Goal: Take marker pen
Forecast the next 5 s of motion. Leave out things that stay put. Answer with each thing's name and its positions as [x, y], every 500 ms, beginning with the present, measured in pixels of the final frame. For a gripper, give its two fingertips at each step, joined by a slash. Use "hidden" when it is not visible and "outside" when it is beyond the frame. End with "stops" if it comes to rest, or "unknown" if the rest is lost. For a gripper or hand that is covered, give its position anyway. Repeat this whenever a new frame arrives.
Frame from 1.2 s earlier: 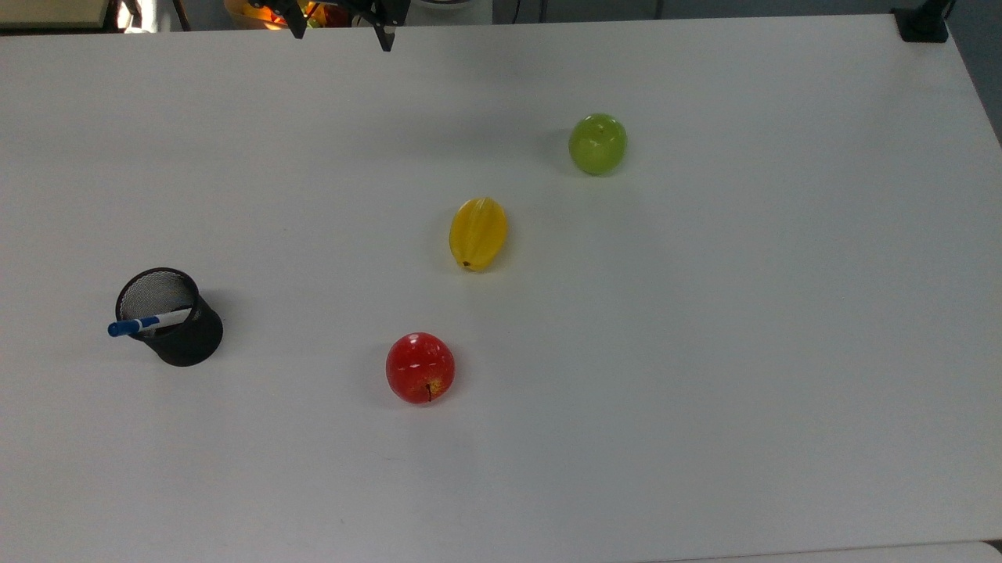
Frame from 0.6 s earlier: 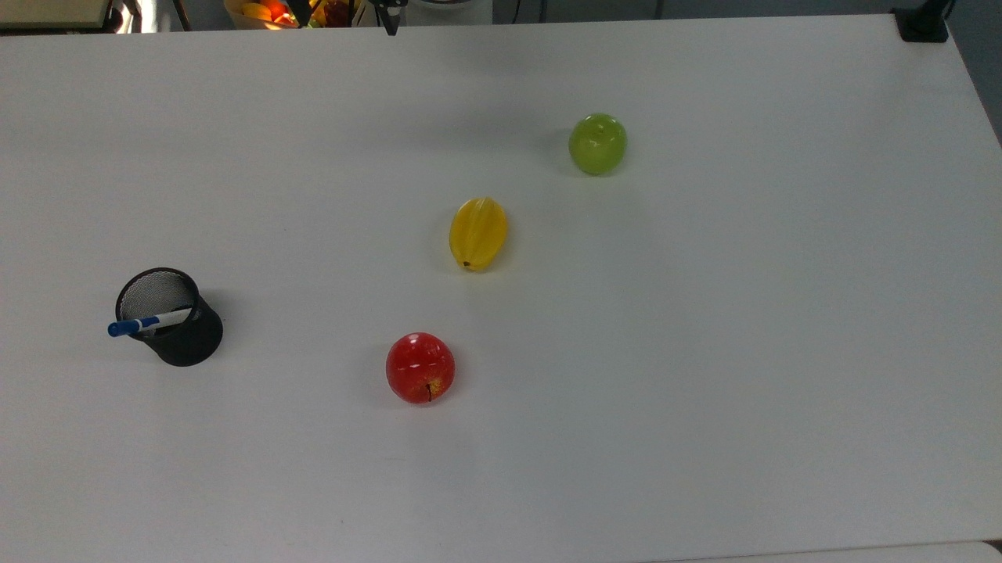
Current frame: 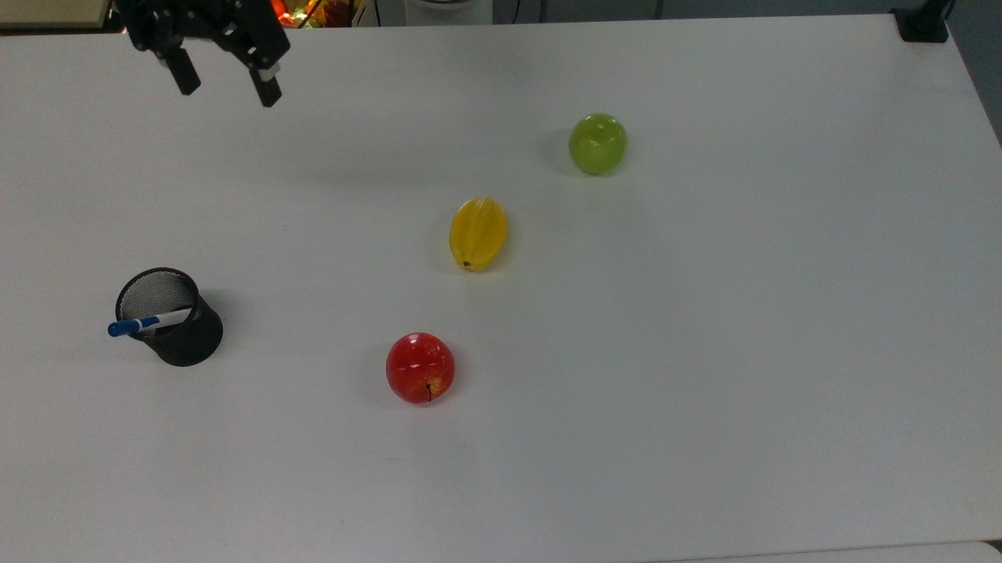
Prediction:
blue and white marker pen: [160, 321] [160, 321] [160, 321] [160, 321] [160, 321] [160, 321] [159, 320] [152, 318] [114, 303] [79, 265] [112, 220]
gripper: [194, 95]/[268, 105] [108, 182]/[175, 205] [93, 267]/[157, 296] [112, 305]/[160, 325] [108, 313]/[142, 328] [106, 320]/[138, 334] [104, 331]/[129, 343] [107, 338]/[119, 344] [52, 317]/[65, 323] [1, 269]/[13, 276] [34, 214]/[46, 219]

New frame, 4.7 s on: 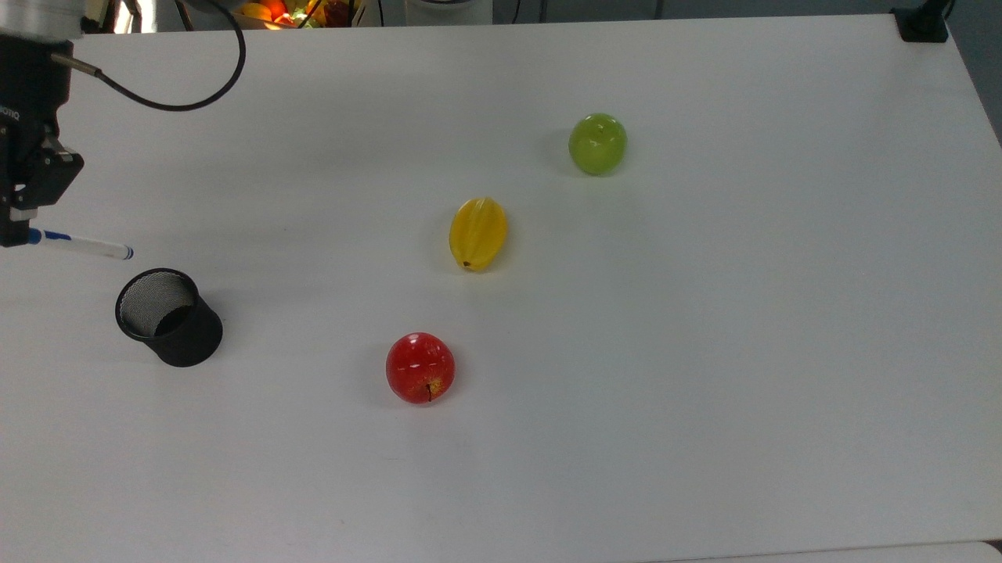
blue and white marker pen: [70, 242] [170, 202] [323, 175] [423, 162] [427, 157] [421, 162] [417, 169] [420, 178] stops
gripper: outside/[8, 243] [107, 211]/[120, 215] [299, 201]/[312, 202] [424, 206]/[437, 205] [433, 206]/[445, 204] [420, 212]/[432, 210] [416, 223]/[428, 222] [402, 224]/[431, 222] [342, 195]/[409, 200] [283, 74]/[361, 87] [305, 36]/[383, 46]

